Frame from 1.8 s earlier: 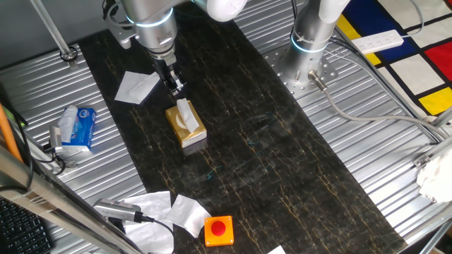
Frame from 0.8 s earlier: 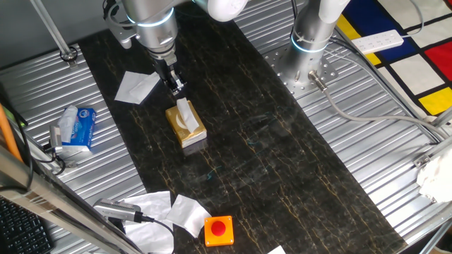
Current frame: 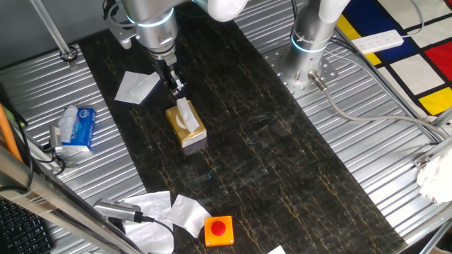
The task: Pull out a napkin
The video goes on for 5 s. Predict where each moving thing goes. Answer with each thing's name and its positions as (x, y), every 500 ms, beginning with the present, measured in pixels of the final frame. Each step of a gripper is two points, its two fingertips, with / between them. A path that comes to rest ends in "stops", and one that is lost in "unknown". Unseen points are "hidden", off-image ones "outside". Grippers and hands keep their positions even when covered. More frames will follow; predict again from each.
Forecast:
gripper: (175, 92)/(175, 92) (175, 92)/(175, 92) (175, 92)/(175, 92) (175, 92)/(175, 92) (175, 92)/(175, 92) (175, 92)/(175, 92) (175, 92)/(175, 92) (175, 92)/(175, 92) (175, 93)/(175, 93) (176, 97)/(176, 97) (177, 105)/(177, 105)

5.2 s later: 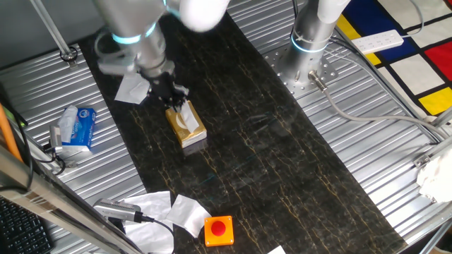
gripper: (179, 110)/(178, 110) (196, 117)/(188, 117) (208, 116)/(189, 120) (225, 108)/(199, 115) (221, 102)/(199, 107) (212, 106)/(189, 110) (209, 108)/(186, 113) (205, 109)/(188, 112) (202, 112)/(185, 115) stops

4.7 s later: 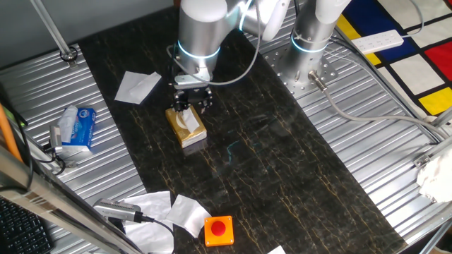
gripper: (200, 111)/(182, 114) (199, 112)/(182, 115) (198, 113)/(181, 117) (198, 113)/(180, 117) (195, 114)/(183, 117) (195, 115)/(183, 117) (192, 115)/(187, 117) (189, 115)/(189, 115) (188, 113)/(188, 113) (187, 109)/(187, 109) (187, 106)/(187, 106)

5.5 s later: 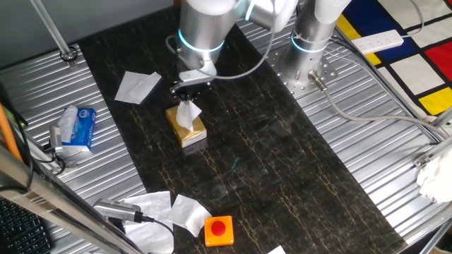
white paper napkin: (188, 114) (186, 112) (186, 111) (191, 109) (198, 108) (204, 107) (207, 114) (208, 129) (206, 138) (206, 138) (214, 149)
gripper: (187, 103)/(187, 103) (188, 100)/(188, 100) (189, 98)/(189, 98) (190, 95)/(190, 95) (191, 95)/(191, 95) (193, 94)/(193, 94) (194, 101)/(194, 101) (198, 114)/(198, 114) (203, 125)/(203, 125) (210, 138)/(210, 138) (214, 150)/(214, 150)

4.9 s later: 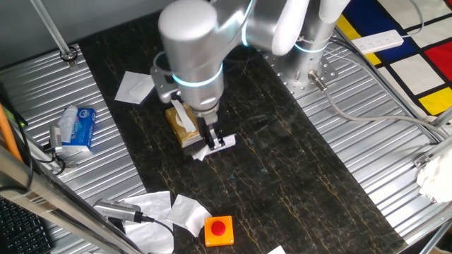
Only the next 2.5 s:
white paper napkin: (213, 147) (218, 159) (215, 160) (215, 167) (219, 170) (222, 174)
gripper: (214, 148)/(214, 148) (216, 153)/(216, 153) (215, 152)/(215, 152) (215, 153)/(215, 153) (216, 155)/(213, 151) (220, 159)/(210, 144)

